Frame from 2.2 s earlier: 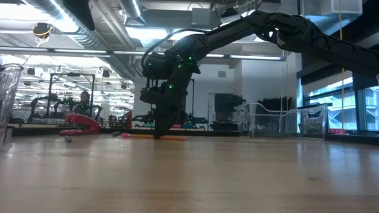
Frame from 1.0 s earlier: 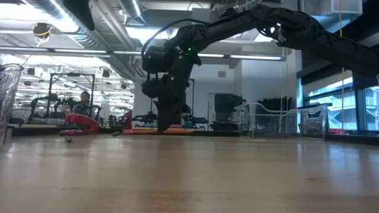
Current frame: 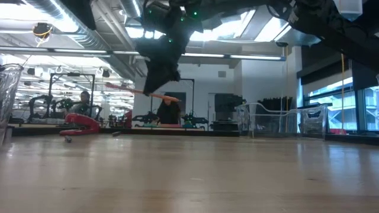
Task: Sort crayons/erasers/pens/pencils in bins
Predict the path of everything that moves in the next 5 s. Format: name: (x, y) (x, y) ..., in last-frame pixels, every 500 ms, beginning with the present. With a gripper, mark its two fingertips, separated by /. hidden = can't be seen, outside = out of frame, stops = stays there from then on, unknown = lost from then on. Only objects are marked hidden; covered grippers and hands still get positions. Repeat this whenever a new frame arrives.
orange pencil with pink eraser: (143, 93) (139, 89) (139, 89) (139, 89) (140, 89) (140, 90) (138, 89) (124, 85) hidden hidden hidden
robot's left gripper: (93, 29)/(91, 28) (99, 32)/(95, 31) (98, 66)/(95, 67) (105, 78)/(101, 81) (111, 82)/(108, 85) (108, 84)/(108, 85) (107, 85)/(106, 85) (92, 85)/(91, 85) (54, 51)/(54, 51) outside outside
robot's right gripper: (147, 94)/(148, 94) (141, 90)/(142, 90) (141, 90)/(142, 90) (141, 90)/(142, 90) (141, 90)/(142, 90) (141, 90)/(142, 90) (140, 89)/(141, 90) (141, 87)/(145, 91) (153, 60)/(156, 65) (158, 58)/(161, 63) (163, 60)/(167, 65)

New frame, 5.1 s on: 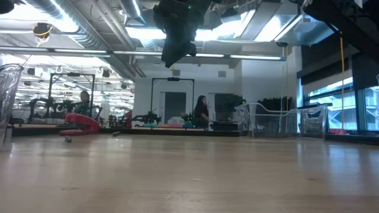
robot's left gripper: outside outside outside outside outside outside outside (4, 43)/(1, 39) (24, 41)/(26, 38) stops
robot's right gripper: (163, 59)/(167, 65) (165, 60)/(168, 65) (169, 61)/(171, 66) (170, 59)/(172, 65) (169, 57)/(171, 63) (169, 57)/(171, 63) (166, 57)/(168, 63) (143, 44)/(145, 50) (106, 74)/(113, 79) (81, 101)/(90, 103) (67, 103)/(77, 105)

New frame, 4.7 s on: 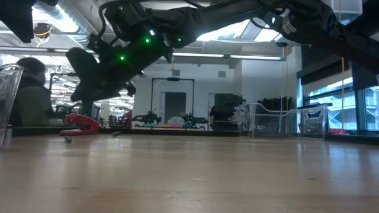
blue pen: (68, 140) (68, 140) (68, 140) (67, 139) (68, 139) (77, 138) (86, 138) (102, 139) (111, 140) stops
robot's right gripper: (74, 97)/(84, 99) (66, 110)/(76, 112) (60, 121)/(72, 123) (63, 139)/(74, 139) (74, 149)/(80, 148) (74, 149)/(76, 149) (82, 138)/(84, 138) (111, 142)/(112, 142) (116, 143)/(119, 143) (121, 145)/(122, 145) (123, 145)/(123, 146)

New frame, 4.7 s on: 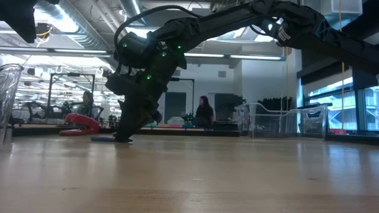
blue pen: (111, 140) (114, 140) (131, 117) (158, 79) (194, 48) (208, 29) hidden hidden hidden hidden hidden
robot's left gripper: (30, 42)/(31, 38) (30, 42)/(31, 38) (30, 42)/(31, 38) (46, 37)/(46, 33) (58, 35)/(56, 32) (63, 33)/(61, 31) (63, 33)/(62, 30) (79, 21)/(77, 19) (99, 10)/(97, 9) stops
robot's right gripper: (122, 145)/(122, 145) (123, 145)/(124, 146) (133, 124)/(134, 124) (159, 83)/(160, 84) (210, 48)/(211, 49) (221, 23)/(223, 24) outside outside outside outside outside

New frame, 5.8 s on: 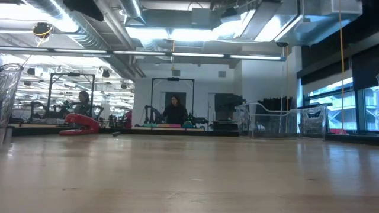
robot's left gripper: (102, 19)/(101, 16) (110, 44)/(112, 42) (89, 60)/(92, 58) (88, 60)/(92, 58) (106, 79)/(110, 79) (111, 100)/(115, 100) (108, 114)/(112, 114) (105, 116)/(109, 117) (105, 122)/(110, 122) (116, 121)/(120, 121) (116, 127)/(121, 127)
robot's right gripper: outside (274, 0)/(286, 8) (196, 11)/(203, 18) (156, 52)/(161, 58) (159, 60)/(164, 65) (168, 70)/(173, 75) (179, 63)/(182, 68) (184, 60)/(187, 64) stops

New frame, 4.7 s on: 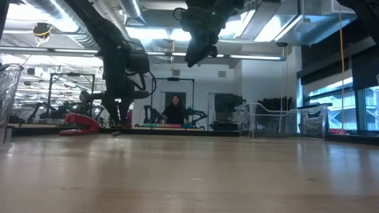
black pen: (116, 134) (116, 134) (116, 134) (118, 134) (120, 134) (121, 132) (123, 130) (127, 126) (145, 111) (166, 95) (183, 77)
robot's left gripper: (119, 121)/(123, 121) (115, 127)/(120, 127) (114, 126)/(119, 127) (112, 130)/(116, 130) (112, 131)/(117, 131) (111, 135)/(115, 135) (114, 136)/(114, 136) (122, 125)/(122, 125) (138, 110)/(138, 110) (158, 96)/(158, 96) (173, 84)/(173, 84)
robot's right gripper: (186, 61)/(189, 65) (186, 61)/(189, 65) (186, 61)/(188, 65) (185, 60)/(188, 65) (184, 60)/(187, 65) (184, 60)/(187, 65) (186, 61)/(189, 65) (204, 51)/(207, 55) (222, 42)/(224, 45) (245, 48)/(246, 51) (255, 38)/(257, 40)

